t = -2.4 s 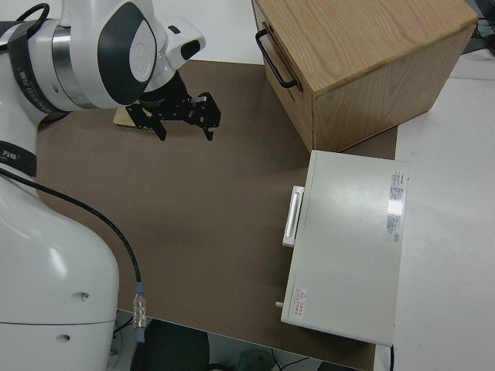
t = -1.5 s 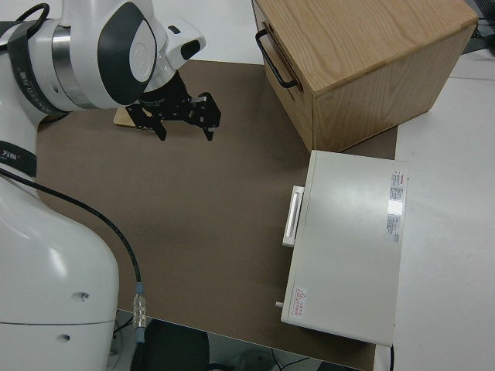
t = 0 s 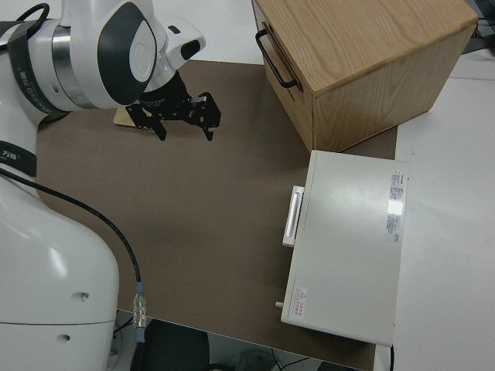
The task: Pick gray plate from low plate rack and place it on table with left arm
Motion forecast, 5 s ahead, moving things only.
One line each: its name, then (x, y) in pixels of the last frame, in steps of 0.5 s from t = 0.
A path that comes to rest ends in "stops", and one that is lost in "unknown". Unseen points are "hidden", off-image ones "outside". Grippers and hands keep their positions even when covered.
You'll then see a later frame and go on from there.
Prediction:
gray plate: hidden hidden hidden hidden hidden hidden (36, 175) (46, 181) (52, 184) stops

